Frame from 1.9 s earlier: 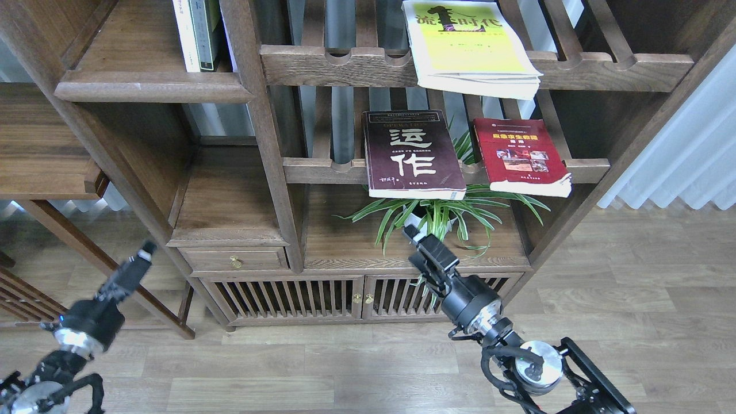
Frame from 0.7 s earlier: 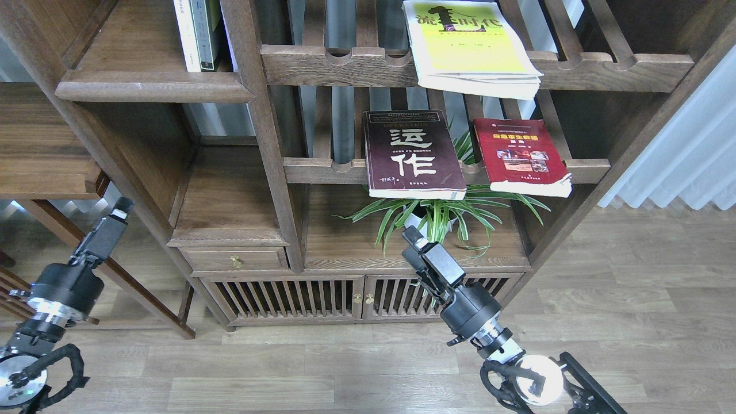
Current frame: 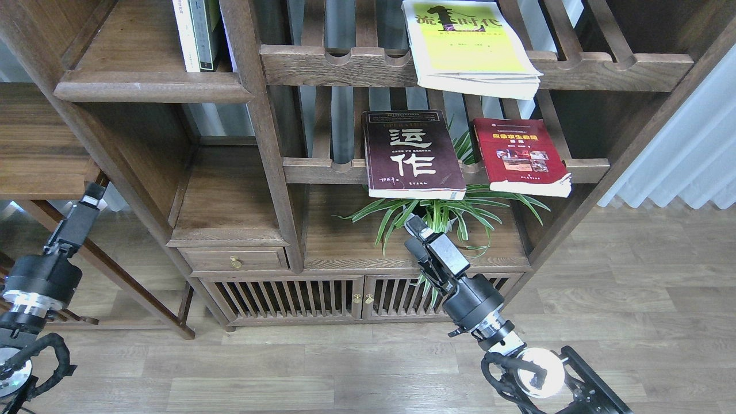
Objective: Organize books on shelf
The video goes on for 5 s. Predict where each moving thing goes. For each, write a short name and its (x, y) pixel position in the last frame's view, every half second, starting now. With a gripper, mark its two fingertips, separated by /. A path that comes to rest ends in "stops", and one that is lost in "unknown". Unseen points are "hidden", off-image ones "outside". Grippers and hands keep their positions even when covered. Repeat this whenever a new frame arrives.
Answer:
red book: (521, 156) (521, 156) (521, 156) (521, 156) (521, 156) (520, 151) (544, 145) (569, 160) (536, 227) (475, 313) (429, 340)
robot's left gripper: (58, 181)/(119, 207) (35, 183)/(100, 205) (42, 179)/(107, 202) (40, 177)/(106, 198) (45, 179)/(110, 200) (44, 179)/(110, 200) (44, 183)/(109, 203) (50, 187)/(114, 207) (78, 193)/(137, 215) (110, 209)/(164, 233) (167, 246)/(212, 271)
robot's right gripper: (430, 214)/(389, 244) (442, 216)/(400, 243) (512, 173)/(466, 187) (523, 192)/(478, 202) (539, 181)/(504, 184) (525, 176)/(522, 176) (539, 159)/(537, 159) (609, 182)/(607, 181) (536, 272)/(534, 272) (496, 368)/(494, 368) (441, 357)/(439, 357)

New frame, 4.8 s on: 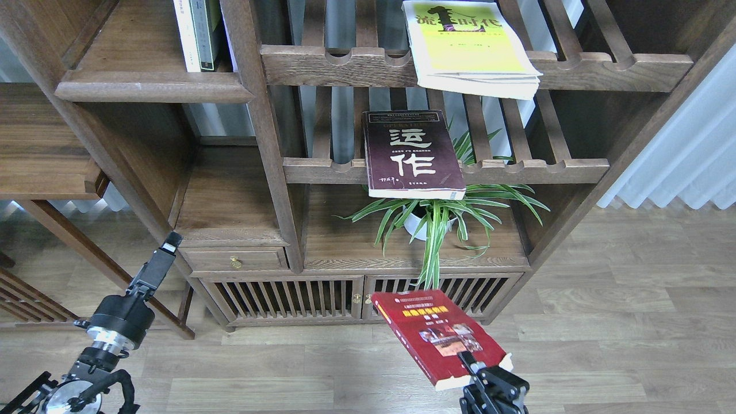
red book: (440, 338) (411, 343) (381, 348) (358, 366) (353, 376) (356, 380) (327, 367) (231, 334) (88, 278) (17, 199) (12, 112)
robot's left gripper: (151, 233)/(198, 258) (255, 283)/(297, 309) (313, 341)/(355, 369) (307, 349)/(347, 374) (331, 357)/(334, 359) (334, 363)/(336, 364) (325, 353)/(326, 354) (221, 330)/(222, 331) (52, 253)/(54, 254) outside outside
robot's right gripper: (454, 353)/(452, 353) (417, 366)/(415, 368) (404, 357)/(401, 359) (379, 386)/(375, 389) (369, 409)/(365, 412) outside (409, 407)/outside (418, 399)/outside (422, 398)/outside (411, 390)/outside (411, 391)/outside

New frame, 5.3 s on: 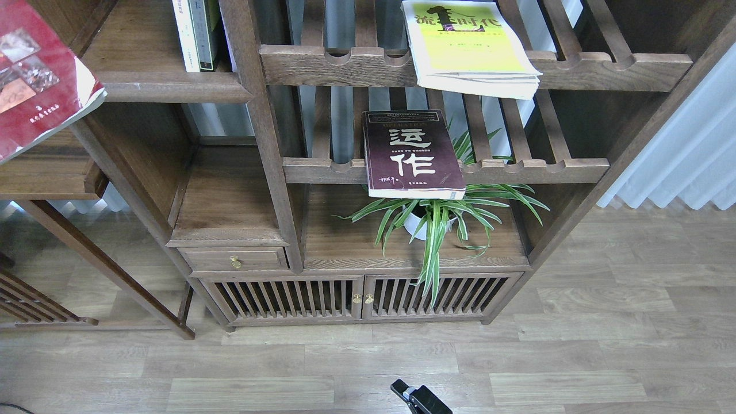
red book: (17, 77) (27, 41) (16, 21) hidden hidden hidden (137, 3) (155, 3) (145, 4) (142, 6) (137, 23)

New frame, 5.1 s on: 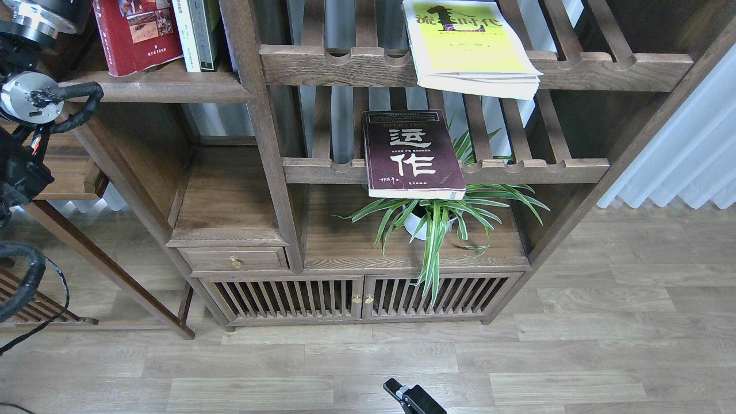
red book: (137, 25) (141, 31) (154, 34) stops
robot's left gripper: outside outside outside outside (117, 51)/(183, 97) (192, 154)/(249, 184) (200, 190)/(254, 211) (201, 199)/(253, 219) (200, 198)/(252, 218) (199, 203)/(250, 223) (195, 203)/(247, 222)
robot's right gripper: (403, 390)/outside (403, 390)/outside (416, 377)/(379, 403) (444, 322)/(405, 341) (494, 281)/(452, 302) (501, 272)/(459, 296) (544, 207)/(497, 234) (566, 153)/(514, 192) (483, 143)/(437, 177) (448, 103)/(394, 130) (438, 81)/(384, 104)

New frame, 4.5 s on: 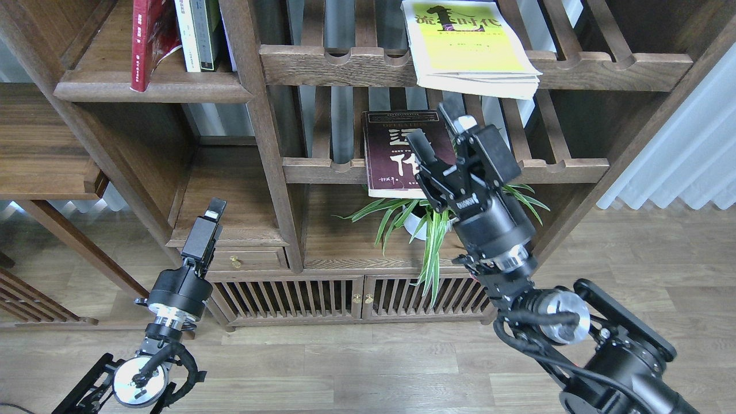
yellow book: (470, 47) (470, 47) (470, 47) (474, 46) (508, 50) (564, 79) (572, 203) (522, 273) (433, 303) (373, 337) (363, 357)
robot's left gripper: (199, 203)/(250, 223) (195, 203)/(247, 223) (188, 202)/(241, 221) (191, 207)/(243, 225) (187, 208)/(239, 226) (193, 211)/(244, 229) (206, 216)/(256, 236) (264, 255)/(310, 277) (312, 295)/(356, 318) (320, 320)/(364, 344) (338, 342)/(340, 343)
robot's right gripper: (447, 102)/(393, 128) (438, 78)/(384, 100) (443, 64)/(409, 73) (470, 54)/(462, 54) (502, 19)/(498, 19) (584, 133)/(580, 133) (601, 237)/(598, 236) (521, 301)/(517, 301) (446, 315)/(441, 316) (397, 347)/(392, 349) (378, 372)/(372, 375)

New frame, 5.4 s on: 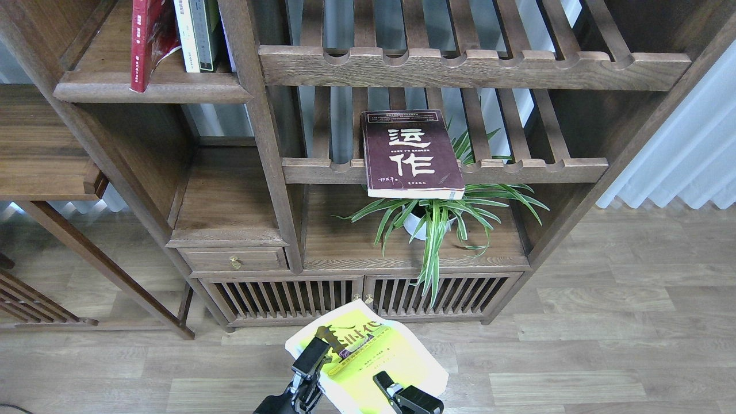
yellow book: (367, 361) (342, 349) (284, 350) (189, 364) (123, 333) (62, 251) (14, 178) (25, 76) (30, 44) (54, 19) (75, 2)
robot's left gripper: (344, 348)/(345, 349) (329, 335)/(329, 335) (264, 338)/(264, 339) (166, 367)/(167, 367) (109, 344)/(110, 344) (21, 257)/(22, 257) outside outside outside outside outside
robot's right gripper: (374, 381)/(368, 384) (399, 377)/(356, 407) (428, 360)/(386, 387) (423, 328)/(383, 354) (422, 324)/(382, 350) (422, 325)/(381, 351) (418, 328)/(377, 353) (421, 330)/(380, 354) stops

